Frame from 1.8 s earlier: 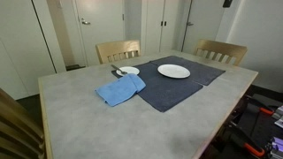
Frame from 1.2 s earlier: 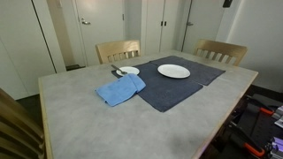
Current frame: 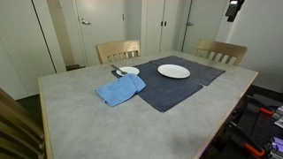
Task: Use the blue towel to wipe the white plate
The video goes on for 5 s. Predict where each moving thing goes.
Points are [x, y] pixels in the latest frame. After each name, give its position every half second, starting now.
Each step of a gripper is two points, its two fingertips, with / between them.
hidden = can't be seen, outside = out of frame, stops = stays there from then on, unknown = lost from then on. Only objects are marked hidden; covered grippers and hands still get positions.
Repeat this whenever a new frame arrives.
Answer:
gripper: [229, 21]/[229, 16] [229, 21]/[229, 16] [229, 20]/[229, 16] [215, 14]/[214, 10] [189, 18]/[187, 16] [170, 26]/[167, 26] [153, 35]/[149, 37] [139, 49]/[135, 54] [134, 58]/[129, 64] [129, 56]/[127, 63] [117, 68]/[119, 76]

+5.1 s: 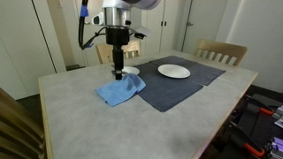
blue towel: [121, 89] [121, 89] [121, 89] [121, 89] [121, 89] [121, 88] [122, 86] [125, 82] [130, 76] [135, 65] [141, 54]
gripper: [117, 70]/[118, 78] [118, 84]/[120, 93] [116, 85]/[119, 94] [112, 84]/[114, 95] [114, 92]/[116, 103] [114, 91]/[114, 101] [114, 92]/[114, 95] [118, 86]/[118, 87] [123, 68]/[123, 68] [131, 50]/[131, 51] [137, 38]/[136, 39]

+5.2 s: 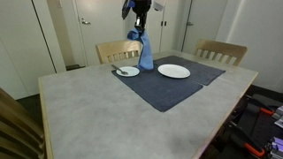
blue towel: [143, 49] [157, 48] [172, 47] [175, 50] [176, 50] [178, 54] [178, 58] [179, 62] [179, 66] [179, 69] [180, 70]
gripper: [141, 34]/[141, 35] [156, 30]/[156, 30] [172, 31]/[171, 31] [175, 32]/[175, 33] [177, 33]/[177, 33] [180, 38]/[179, 39] [176, 41]/[176, 41] [175, 48]/[175, 48] [177, 60]/[177, 60] [176, 66]/[176, 66] [176, 69]/[176, 69]

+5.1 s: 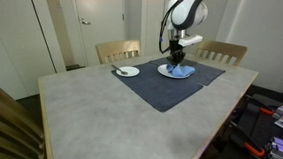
blue towel: [180, 70] [179, 70] [173, 69] [176, 71] [184, 71] [181, 70] [173, 68] [174, 71] [176, 71] [175, 71] [172, 69]
gripper: [176, 70]/[176, 70] [175, 70]/[174, 71] [168, 69]/[167, 69] [171, 73]/[171, 73] [182, 74]/[181, 74] [176, 70]/[175, 70] [168, 69]/[168, 69] [170, 73]/[169, 73] [171, 73]/[170, 73] [171, 73]/[171, 73] [168, 69]/[168, 69]

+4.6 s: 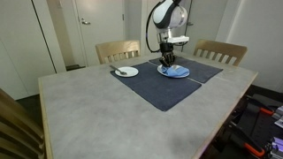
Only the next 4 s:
blue towel: [175, 71] [171, 69] [161, 69] [151, 70] [136, 68] [126, 65] [129, 68] [138, 77] [147, 86]
gripper: [171, 72]/[170, 72] [167, 67]/[167, 67] [158, 63]/[157, 63] [144, 64]/[144, 65] [129, 62]/[128, 62] [119, 52]/[119, 52] [136, 58]/[135, 58] [149, 78]/[148, 78] [148, 84]/[148, 84]

